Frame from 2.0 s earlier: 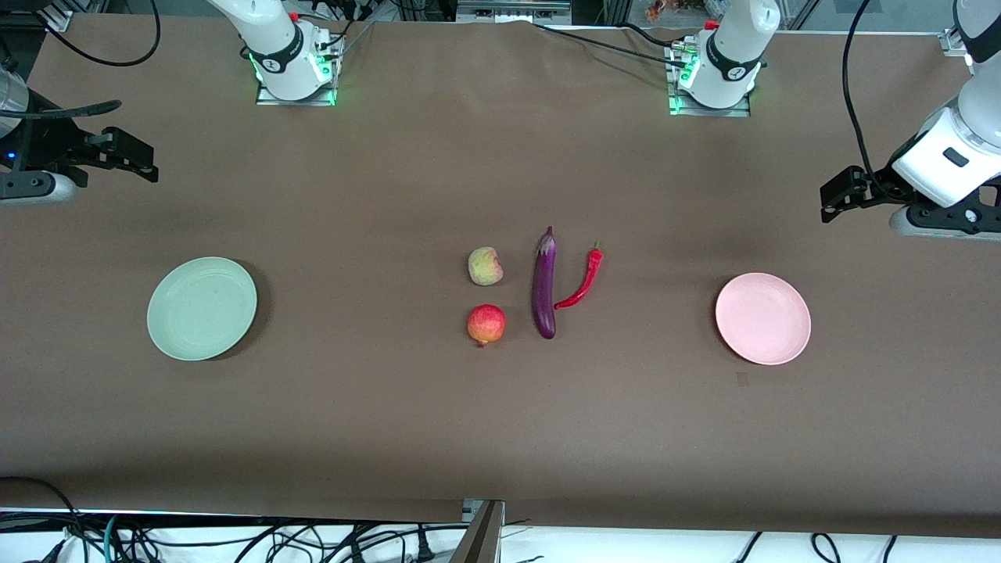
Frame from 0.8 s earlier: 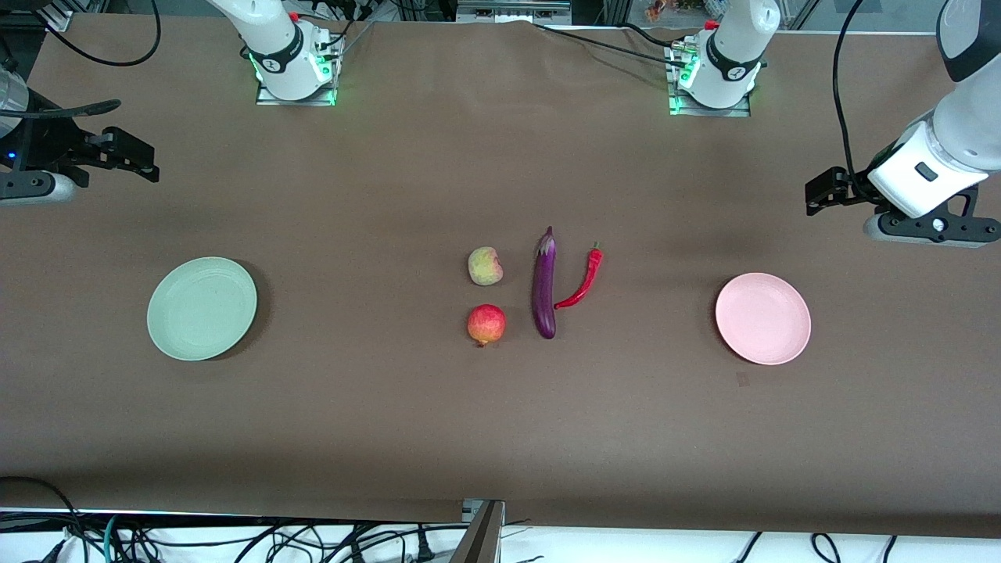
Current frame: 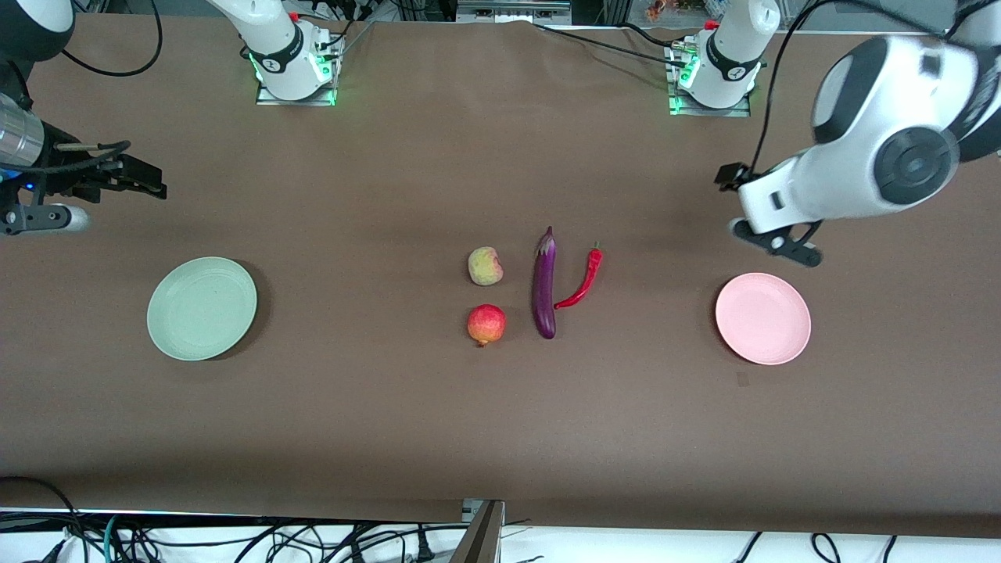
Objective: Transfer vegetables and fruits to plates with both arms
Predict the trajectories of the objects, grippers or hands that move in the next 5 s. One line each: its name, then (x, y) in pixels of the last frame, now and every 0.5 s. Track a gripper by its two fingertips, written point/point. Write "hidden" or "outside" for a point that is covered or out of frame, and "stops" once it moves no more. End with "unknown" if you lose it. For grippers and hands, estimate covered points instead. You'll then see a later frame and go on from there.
red chili pepper: (583, 280) (583, 280) (585, 280) (591, 278) (603, 279) (677, 297) (752, 315) (773, 328) stops
robot's left gripper: (725, 186)/(773, 207) (631, 254)/(668, 277) (572, 255)/(608, 275) (573, 267)/(595, 279) (616, 268)/(623, 272) (718, 282)/(725, 286) (792, 316)/(799, 322) (778, 314)/(794, 333) (756, 301)/(786, 337) (696, 282)/(730, 313) (592, 265)/(632, 282)
robot's right gripper: (101, 198)/(161, 195) (131, 220)/(186, 217) (222, 252)/(272, 256) (306, 270)/(352, 279) (353, 272)/(398, 280) (417, 271)/(460, 280) (456, 268)/(496, 277) (462, 269)/(501, 277) (465, 267)/(504, 274) (469, 269)/(501, 273) (367, 285)/(402, 285)

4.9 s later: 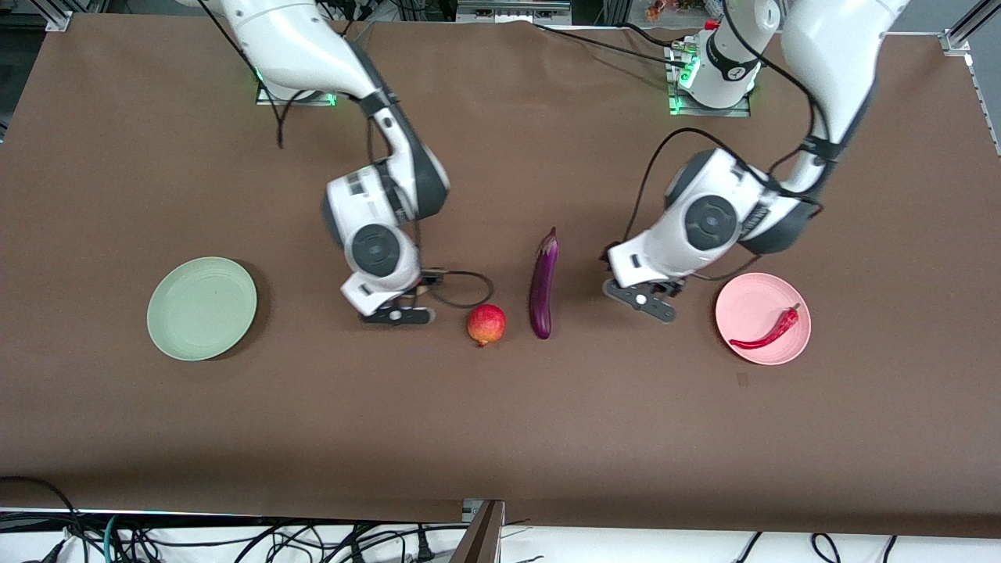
yellow-green peach: hidden (283, 297) (243, 302) (203, 308) (194, 310) (192, 314) hidden hidden (192, 319) stops
purple eggplant: (541, 285) (541, 285) (556, 286) (572, 288) (642, 286) (734, 291) hidden hidden (765, 294) stops
robot's left gripper: (611, 266)/(651, 286) (523, 268)/(562, 277) (531, 281)/(564, 286) (557, 286)/(573, 287) (634, 280)/(649, 285) (727, 278)/(741, 288) (788, 279)/(800, 291) (769, 279)/(786, 299) (765, 283)/(796, 318) (799, 256)/(852, 285) (849, 239)/(918, 249)
robot's right gripper: (390, 281)/(424, 282) (266, 304)/(303, 299) (190, 309)/(224, 303) (184, 314)/(218, 308) (176, 315)/(209, 309) (174, 319)/(214, 311) (253, 318)/(296, 315) (356, 310)/(397, 319) (435, 302)/(475, 315) (462, 301)/(501, 311) (467, 306)/(506, 315)

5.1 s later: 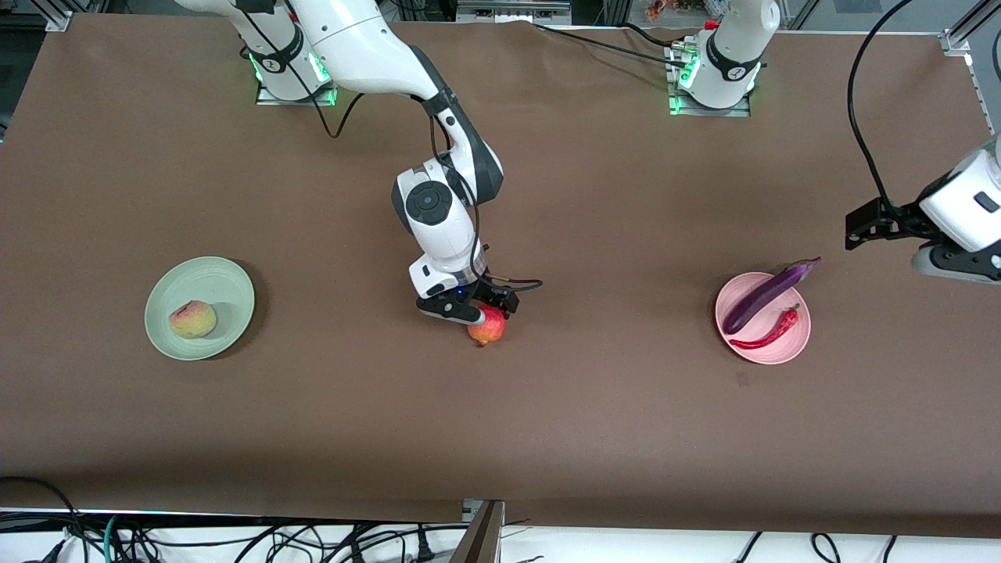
red pomegranate: (486, 324) (486, 324) (483, 325) (466, 329) (383, 320) (276, 307) (233, 305) (223, 300) stops
robot's left gripper: (849, 242)/(917, 252) (842, 234)/(906, 238) (837, 225)/(900, 229) stops
robot's right gripper: (467, 308)/(506, 317) (465, 317)/(504, 325) (467, 324)/(499, 330) (451, 329)/(483, 335) (360, 319)/(397, 321) (247, 312)/(284, 307) (201, 309)/(235, 302) (203, 311)/(236, 304) (193, 318)/(235, 309) (177, 312)/(222, 303) (152, 277)/(203, 275)

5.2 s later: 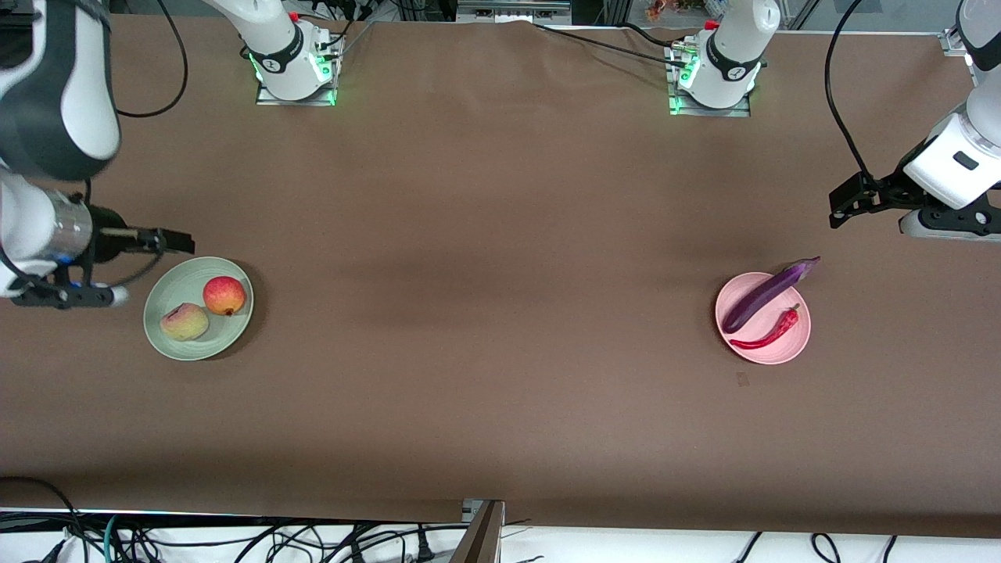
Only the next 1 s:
robot's right gripper: (135, 247)/(189, 248) (106, 189)/(166, 188) (98, 183)/(163, 182)

